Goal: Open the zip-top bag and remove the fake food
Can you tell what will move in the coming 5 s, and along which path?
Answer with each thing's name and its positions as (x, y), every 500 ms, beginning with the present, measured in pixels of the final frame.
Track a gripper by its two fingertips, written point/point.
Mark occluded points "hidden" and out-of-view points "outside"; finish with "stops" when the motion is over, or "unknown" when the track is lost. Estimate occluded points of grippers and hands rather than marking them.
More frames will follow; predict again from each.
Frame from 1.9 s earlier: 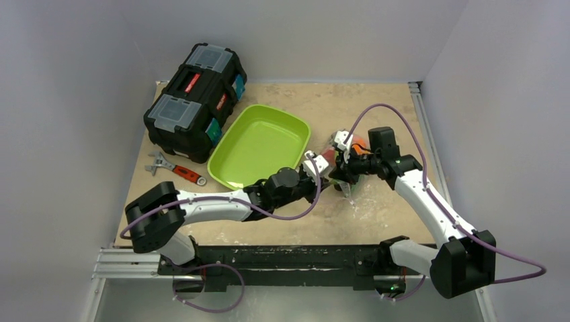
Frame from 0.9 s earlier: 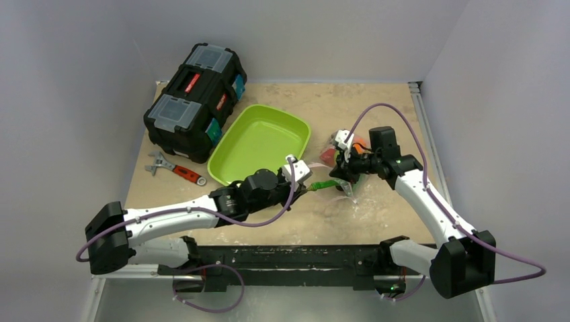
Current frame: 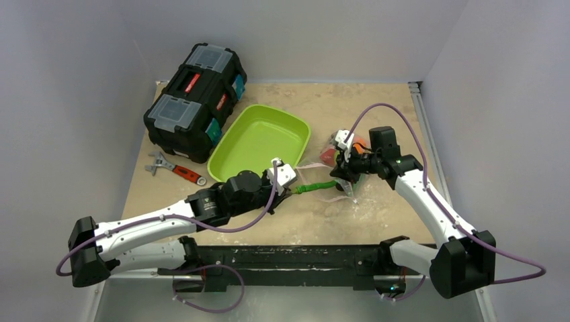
long green chili pepper: (318, 186) (308, 185) (298, 179) (289, 174) (283, 171) (279, 166) (273, 150) (265, 151) (263, 155) stops
robot's left gripper: (292, 193)/(292, 193) (283, 192)/(283, 192) (273, 186)/(273, 186) (257, 179)/(257, 179) (249, 172)/(249, 172) (243, 172)/(243, 172) (236, 165)/(236, 165) (248, 162)/(248, 162) (228, 161)/(252, 169) (236, 163)/(260, 169) (254, 171)/(272, 180)

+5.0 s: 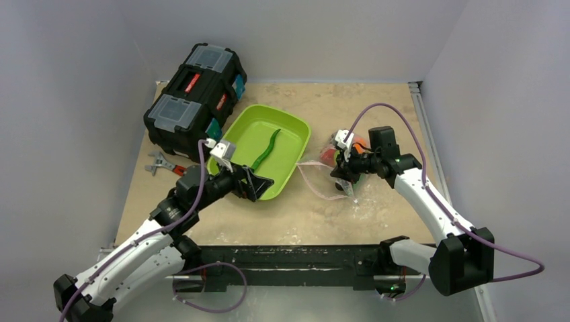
robot's left gripper: (255, 171)/(272, 180) (270, 175)/(283, 190) (282, 184)/(294, 203) (289, 191)/(300, 213) (296, 196)/(307, 218) (301, 195)/(312, 219) (304, 198)/(315, 222) (304, 199)/(315, 223) (306, 199)/(317, 224) stops

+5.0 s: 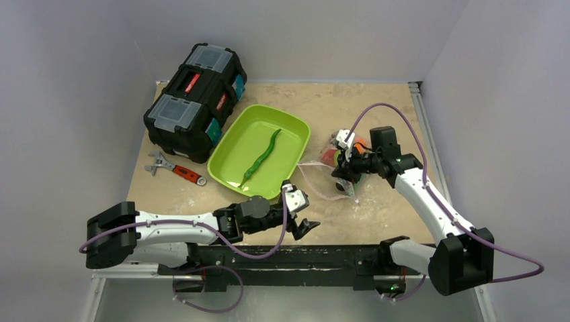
robot's left gripper: (309, 198)/(320, 222) (309, 198)/(320, 222) (309, 198)/(320, 222) (310, 198)/(320, 222) (307, 197)/(319, 222) (311, 191)/(322, 208) (322, 180)/(329, 187) (325, 180)/(331, 184) (328, 171)/(336, 177) (323, 168)/(334, 176) (323, 168)/(337, 176)
robot's right gripper: (332, 174)/(332, 174) (332, 174)/(332, 174) (332, 174)/(332, 174) (332, 175)/(332, 175) (332, 175)/(332, 175) (331, 175)/(331, 175) (331, 167)/(331, 167) (332, 164)/(332, 164) (329, 158)/(333, 148) (353, 141)/(357, 137) (346, 153)/(348, 151)

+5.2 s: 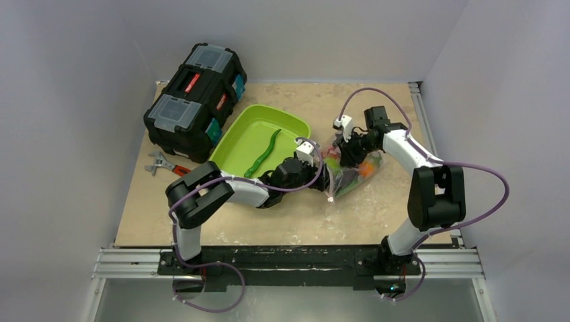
clear zip-top bag: (348, 165) (348, 166) (348, 166) (348, 166) (347, 167) (345, 170) (340, 176) (338, 179) (338, 179) (333, 179) (330, 179)
green fake pear: (334, 165) (331, 166) (326, 167) (326, 167) (324, 169) (323, 169) hidden (313, 184) (307, 185) (297, 182) (270, 174)
purple fake eggplant: (347, 176) (347, 177) (346, 177) (346, 178) (343, 180) (339, 184) (334, 191) (331, 194) (331, 192) (326, 191) (324, 191)
robot's left gripper: (319, 169)/(334, 177) (316, 169)/(332, 177) (322, 161)/(337, 173) (319, 161)/(335, 174) (317, 164)/(331, 177) (310, 169)/(323, 182) (307, 177)/(320, 189) (310, 181)/(323, 192) (305, 186)/(317, 198) (294, 180)/(307, 192) (262, 173)/(279, 180)
robot's right gripper: (340, 164)/(342, 162) (337, 161)/(339, 159) (336, 163)/(338, 161) (335, 165)/(337, 163) (334, 167)/(336, 165) (334, 166)/(335, 164) (335, 171)/(342, 152) (337, 203)/(335, 180) (334, 184)/(334, 184) (339, 182)/(339, 182) (340, 187)/(340, 187)

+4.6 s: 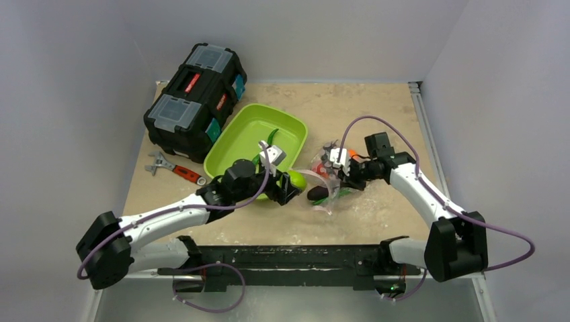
green fake pear: (295, 181) (261, 172) (252, 175) hidden hidden (249, 181) stops
purple fake eggplant: (324, 191) (324, 191) (324, 191) (324, 191) (324, 191) (324, 191) (325, 191) (325, 190) hidden (319, 185) (310, 192)
robot's left gripper: (287, 177)/(301, 189) (252, 172)/(270, 176) (241, 174)/(262, 176) (243, 173)/(267, 177) (268, 183)/(283, 193) (291, 201)/(299, 213) (312, 197)/(320, 208) (312, 186)/(325, 197) (315, 191)/(324, 198) (312, 185)/(320, 191) (296, 195)/(303, 202)

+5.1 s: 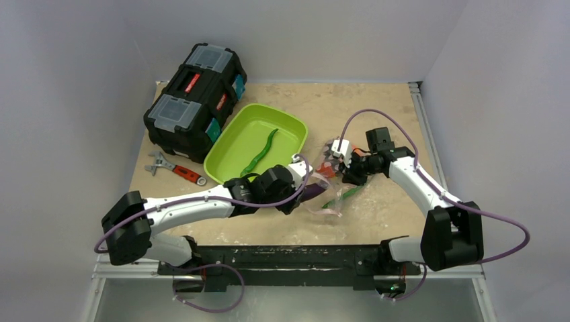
purple fake eggplant: (308, 193) (298, 193) (283, 185) (265, 175) (257, 168) hidden hidden hidden (239, 160) (242, 162) (238, 158)
robot's left gripper: (291, 196)/(298, 203) (275, 196)/(281, 205) (253, 190)/(260, 199) (238, 186)/(246, 194) (232, 177)/(242, 181) (231, 173)/(255, 177) (252, 172)/(273, 180) (303, 195)/(312, 205) (320, 198)/(323, 202) (323, 198)/(329, 205) (327, 196)/(332, 202)

